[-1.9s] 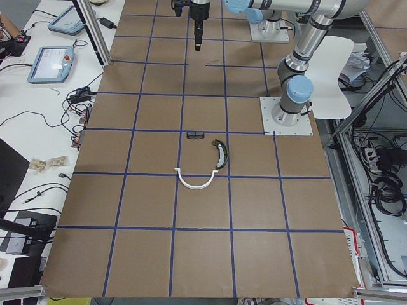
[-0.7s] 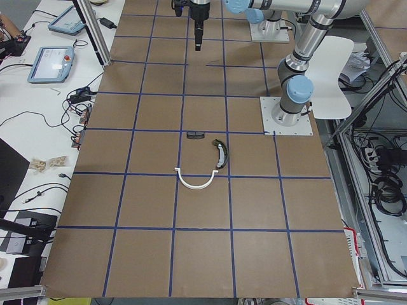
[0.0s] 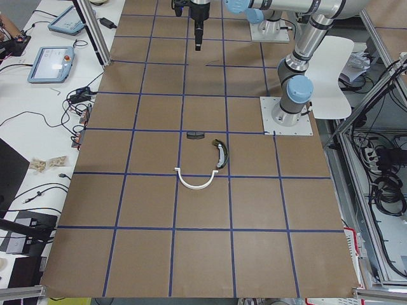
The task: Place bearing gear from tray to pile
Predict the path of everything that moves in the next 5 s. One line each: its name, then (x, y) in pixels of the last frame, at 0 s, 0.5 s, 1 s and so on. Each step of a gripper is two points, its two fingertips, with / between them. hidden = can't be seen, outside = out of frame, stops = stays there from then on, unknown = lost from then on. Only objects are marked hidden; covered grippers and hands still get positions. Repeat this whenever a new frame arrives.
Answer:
small black bearing gear: hidden hidden hidden hidden hidden hidden hidden (188, 42) (191, 51) (195, 61) (198, 70)
robot's left gripper: (198, 51)/(198, 39) (198, 51)/(198, 39) (198, 51)/(198, 39) (198, 51)/(198, 39) (198, 51)/(198, 39) (198, 51)/(198, 39) (198, 51)/(198, 39) (197, 51)/(198, 40) (195, 52)/(196, 40) (189, 62)/(190, 50) (192, 81)/(192, 68)
robot's right gripper: outside outside outside outside outside outside (183, 11)/(184, 9) (189, 39)/(190, 37) (197, 60)/(198, 58) (199, 68)/(200, 65) (187, 52)/(191, 44)

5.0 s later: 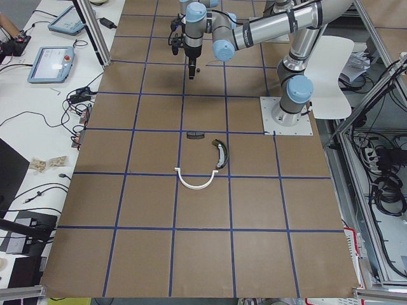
small black bearing gear: (198, 70) (198, 70) (198, 71) (198, 72) (197, 74) (195, 73) (191, 76) (183, 88) (179, 107) (182, 138) (192, 151)
robot's left gripper: (191, 80)/(192, 67) (195, 82)/(195, 70) (199, 75)/(198, 64) (199, 75)/(199, 66) (198, 76)/(198, 67) (196, 75)/(197, 72) (191, 76)/(191, 73) (183, 85)/(183, 82) (180, 107)/(181, 103) (186, 139)/(187, 134) (190, 152)/(191, 147)
robot's right gripper: (189, 55)/(192, 48) (182, 21)/(185, 15) outside outside outside outside outside outside outside outside outside

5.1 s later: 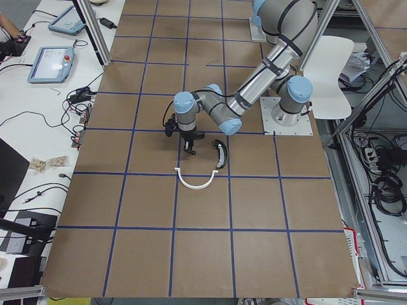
small black bearing gear: hidden hidden (187, 41) (195, 60) (197, 68) (197, 70) stops
robot's left gripper: (190, 153)/(191, 147) (188, 149)/(191, 135) (186, 121)/(186, 107) (183, 89)/(182, 76) (185, 62)/(184, 50) (188, 64)/(187, 52) (191, 69)/(188, 58) (195, 70)/(193, 60) (199, 75)/(197, 66) (199, 76)/(198, 69) (197, 74)/(196, 71)
robot's right gripper: outside (184, 19)/(184, 17) (187, 46)/(188, 44) (196, 66)/(197, 64) (198, 70)/(200, 67) (192, 64)/(196, 58) (184, 38)/(189, 32) (191, 14)/(195, 7) (198, 5)/outside (201, 5)/outside (203, 5)/outside

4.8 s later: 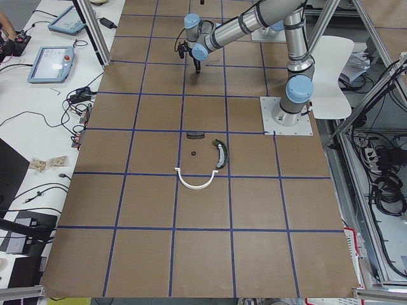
small black bearing gear: (198, 72) (193, 74) (189, 83) (190, 108) (192, 134) (189, 138) (187, 141) stops
robot's left gripper: (198, 74)/(198, 71) (194, 73)/(193, 70) (189, 83)/(189, 79) (190, 108)/(190, 105) (193, 135)/(194, 131) (191, 144)/(192, 139) (190, 148)/(192, 135) (186, 143)/(188, 128) (181, 106)/(181, 92) (184, 59)/(184, 46) (189, 45)/(189, 33)
robot's right gripper: (203, 5)/outside (203, 1)/outside outside stops

